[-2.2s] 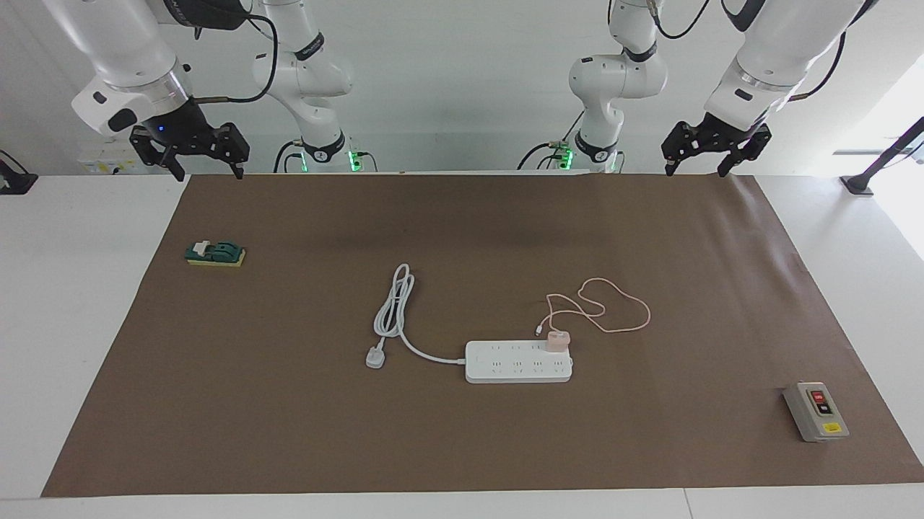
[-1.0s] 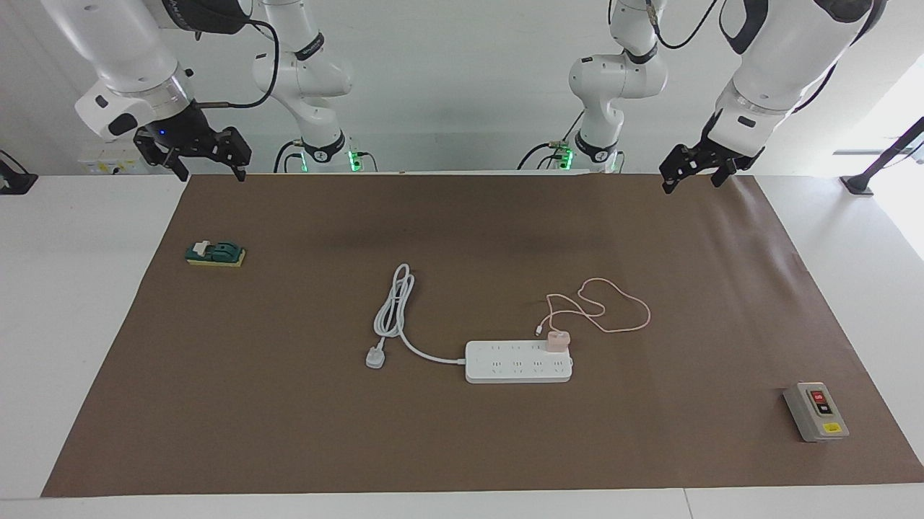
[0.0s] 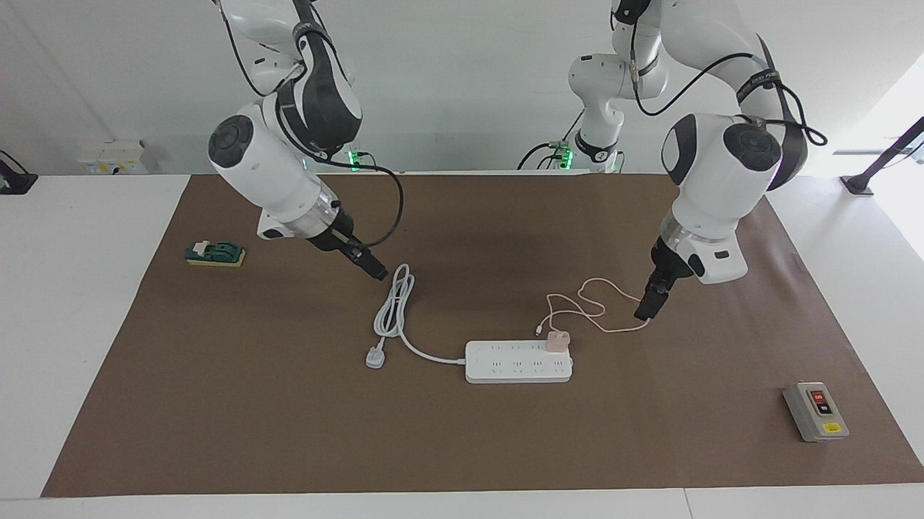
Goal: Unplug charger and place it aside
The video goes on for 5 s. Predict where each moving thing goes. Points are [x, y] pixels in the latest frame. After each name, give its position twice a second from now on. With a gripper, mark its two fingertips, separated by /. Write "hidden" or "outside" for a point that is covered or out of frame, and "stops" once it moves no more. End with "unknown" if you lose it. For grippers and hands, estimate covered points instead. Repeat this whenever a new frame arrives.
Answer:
pink charger with thin cable: [559, 340] [559, 340] [559, 340] [559, 340] [559, 340] [559, 340] [559, 340] [559, 340] [567, 326] [571, 321] [602, 317]
robot's left gripper: [641, 320]/[652, 286] [600, 348]/[597, 310] [570, 361]/[562, 323] [564, 362]/[557, 327] [560, 352]/[557, 340] [560, 352]/[557, 340] [560, 352]/[557, 340] [561, 351]/[557, 339] [571, 335]/[569, 322] [571, 332]/[574, 320] [597, 319]/[608, 312]
robot's right gripper: [370, 257]/[393, 283] [439, 290]/[448, 328] [468, 318]/[472, 358] [476, 340]/[481, 379] [480, 342]/[485, 381] [487, 344]/[492, 380] [487, 344]/[492, 380] [487, 344]/[492, 381] [487, 344]/[492, 380] [488, 343]/[493, 382] [478, 341]/[482, 381]

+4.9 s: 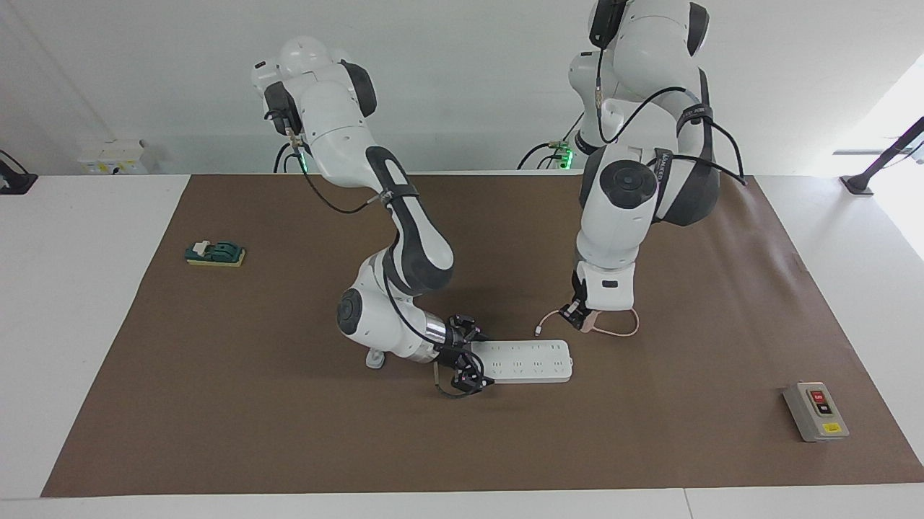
pink charger with thin cable: [585, 321] [671, 297] [683, 294] [696, 291] stops
robot's left gripper: [583, 324]/[593, 316] [656, 301]/[669, 297] [697, 282]/[709, 281] [704, 280]/[733, 276] [739, 275]/[776, 268] [759, 226]/[798, 218] [739, 193]/[782, 185] [687, 194]/[729, 186] [680, 188]/[727, 187] stops
robot's right gripper: [482, 342]/[487, 381] [435, 334]/[437, 376] [363, 305]/[376, 343] [287, 277]/[317, 303] [201, 262]/[247, 267] [142, 218]/[197, 214] [160, 181]/[215, 176] stops

